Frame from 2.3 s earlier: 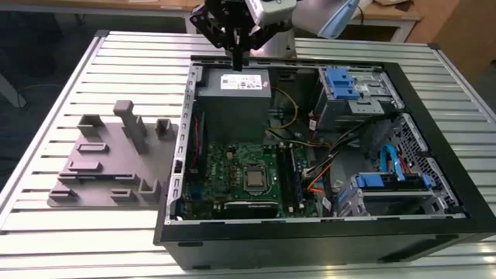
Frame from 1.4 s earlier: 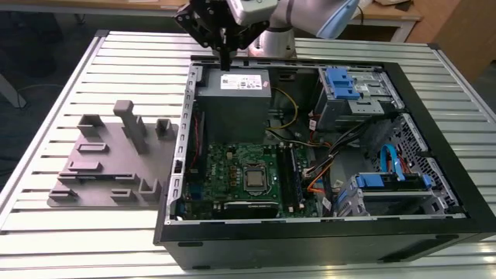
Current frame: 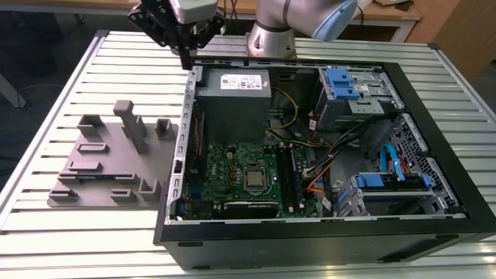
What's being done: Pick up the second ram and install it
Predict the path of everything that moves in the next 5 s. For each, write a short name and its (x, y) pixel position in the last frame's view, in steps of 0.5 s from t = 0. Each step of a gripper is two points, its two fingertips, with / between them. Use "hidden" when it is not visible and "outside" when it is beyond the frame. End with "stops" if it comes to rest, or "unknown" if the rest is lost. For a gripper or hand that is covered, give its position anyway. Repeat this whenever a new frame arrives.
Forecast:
gripper: (192, 66)/(190, 66) (180, 66)/(177, 66) (169, 66)/(166, 66) (158, 65)/(156, 65) (150, 65)/(148, 65) (141, 65)/(139, 65) (133, 65)/(131, 65) (129, 65)/(127, 65) (124, 66)/(122, 65) (120, 66)/(117, 66) (113, 67)/(110, 67)

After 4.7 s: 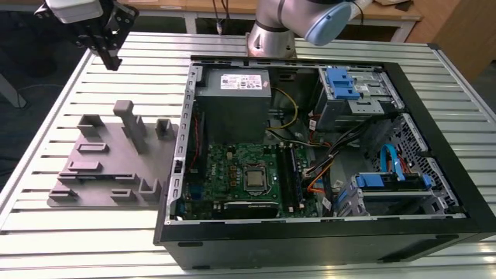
gripper: (117, 66)/(115, 66) (111, 68)/(109, 68) (107, 76)/(104, 75) (103, 84)/(100, 84) (99, 92)/(97, 92) (97, 98)/(94, 98) (92, 103)/(90, 103) (87, 108)/(84, 107) (79, 112)/(76, 111) (74, 115)/(72, 115) (74, 120)/(72, 120)

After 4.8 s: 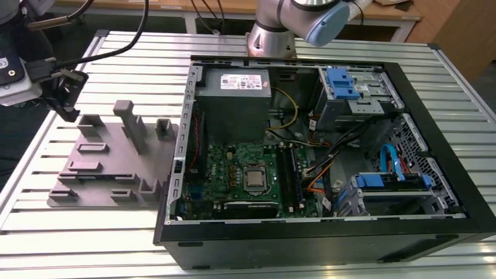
gripper: (74, 118)/(72, 117) (74, 126)/(72, 126) (76, 133)/(73, 133) (81, 138)/(78, 137) (85, 141)/(83, 141) (87, 145)/(85, 145) (89, 149)/(87, 148) (91, 152)/(89, 152) (92, 155)/(90, 155) (94, 158)/(92, 158) (96, 161)/(94, 161)

